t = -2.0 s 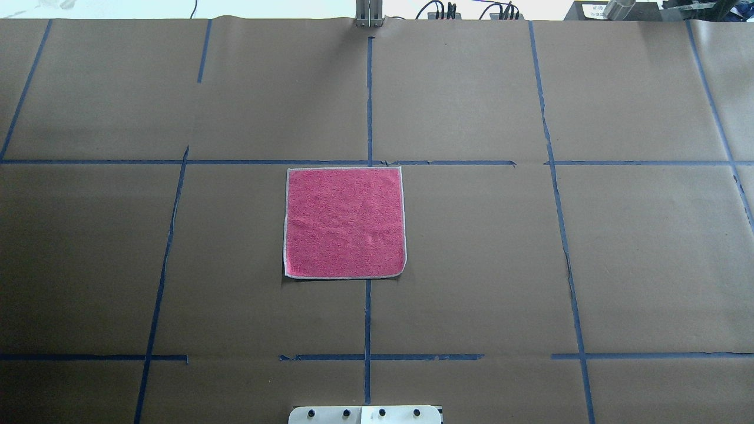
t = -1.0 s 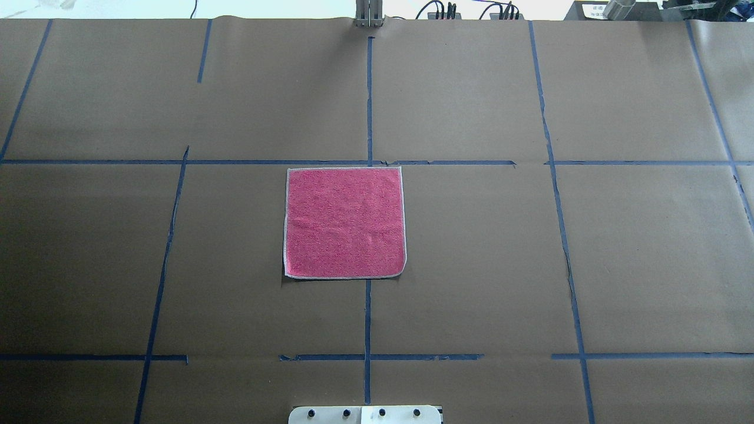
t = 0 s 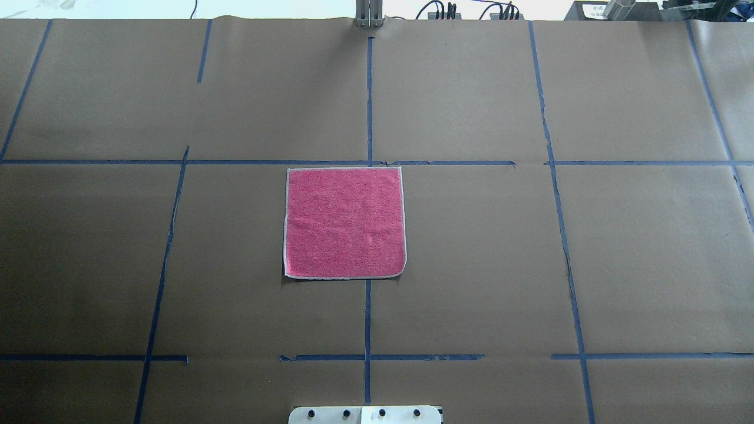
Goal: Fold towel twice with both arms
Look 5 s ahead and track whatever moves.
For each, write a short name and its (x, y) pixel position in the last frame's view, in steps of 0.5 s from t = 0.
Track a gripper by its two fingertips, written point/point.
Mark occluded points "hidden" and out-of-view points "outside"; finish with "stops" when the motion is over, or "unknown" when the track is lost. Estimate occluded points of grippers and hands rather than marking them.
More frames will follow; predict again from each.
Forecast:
robot's left gripper: outside (61, 150)/(109, 150) (184, 194)/(231, 188) (225, 235)/(270, 219) (254, 274)/(297, 258) (265, 279)/(297, 268) (273, 277)/(296, 270) (279, 275)/(297, 269) (286, 269)/(287, 268) stops
robot's right gripper: outside outside outside outside (685, 138)/(732, 142) (646, 141)/(694, 145) (631, 140)/(679, 146) (630, 140)/(678, 145) (628, 141)/(677, 147) (598, 146)/(648, 154) (491, 177)/(540, 191)

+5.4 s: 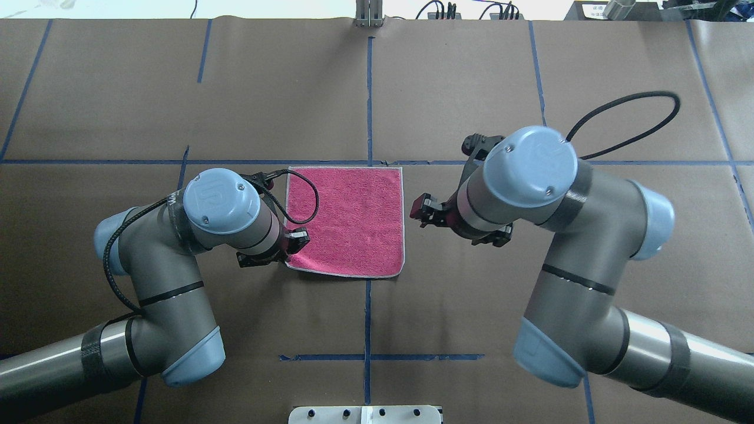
pink and grey towel: (345, 221) (345, 221) (345, 221) (345, 221) (345, 220) (344, 216) (344, 210) (344, 205) (343, 202) (343, 198) (343, 195)
robot's left gripper: (286, 259)/(286, 259) (285, 256)/(285, 256) (285, 257)/(285, 257) (285, 257)/(285, 257) (285, 257)/(285, 257) (283, 252)/(284, 252) (283, 240)/(284, 239) (289, 230)/(290, 229) (294, 210)/(294, 210) (294, 196)/(294, 196) (292, 187)/(292, 187)
robot's right gripper: (427, 222)/(474, 238) (392, 247)/(433, 264) (384, 262)/(417, 276) (387, 272)/(412, 282) (398, 277)/(403, 279) (401, 266)/(401, 266) (399, 237)/(399, 237) (396, 213)/(396, 213) (389, 194)/(389, 194) (391, 176)/(391, 176) (394, 171)/(394, 171)

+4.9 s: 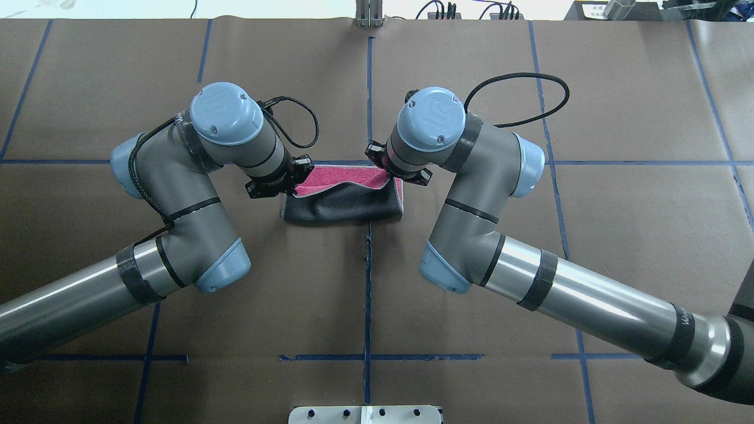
pink and grey towel: (343, 196) (343, 193) (343, 188) (343, 184) (343, 184) (343, 184) (343, 184) (343, 184) (344, 184) (350, 184) (361, 184)
robot's left gripper: (292, 189)/(292, 189) (291, 181)/(291, 181) (288, 174)/(289, 173) (285, 169)/(300, 161) (270, 167)/(307, 146) (274, 201)/(307, 179) (285, 215)/(305, 199) (282, 212)/(298, 199) (282, 211)/(296, 200) (295, 200)/(296, 200) (344, 177)/(344, 177)
robot's right gripper: (393, 172)/(393, 172) (396, 167)/(397, 167) (398, 164)/(398, 164) (396, 154)/(409, 161) (400, 135)/(435, 154) (418, 116)/(457, 135) (428, 112)/(469, 129) (431, 112)/(472, 129) (436, 113)/(477, 130) (450, 111)/(491, 128) (502, 126)/(545, 140)

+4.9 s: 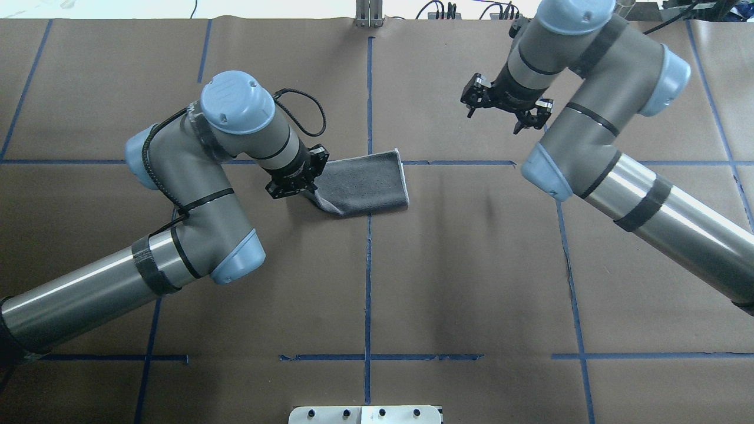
pink and grey towel: (355, 184) (374, 183) (385, 183) stops
robot's left gripper: (326, 183)/(326, 182) (395, 173)/(396, 173) (417, 185)/(419, 183) (407, 192)/(432, 174) (348, 178)/(385, 151) (211, 169)/(255, 149) (8, 153)/(59, 146) outside outside outside outside
robot's right gripper: (486, 120)/(529, 134) (544, 146)/(588, 158) (563, 152)/(608, 162) (566, 147)/(612, 158) (586, 139)/(633, 147) (680, 141)/(732, 139) outside outside outside outside outside

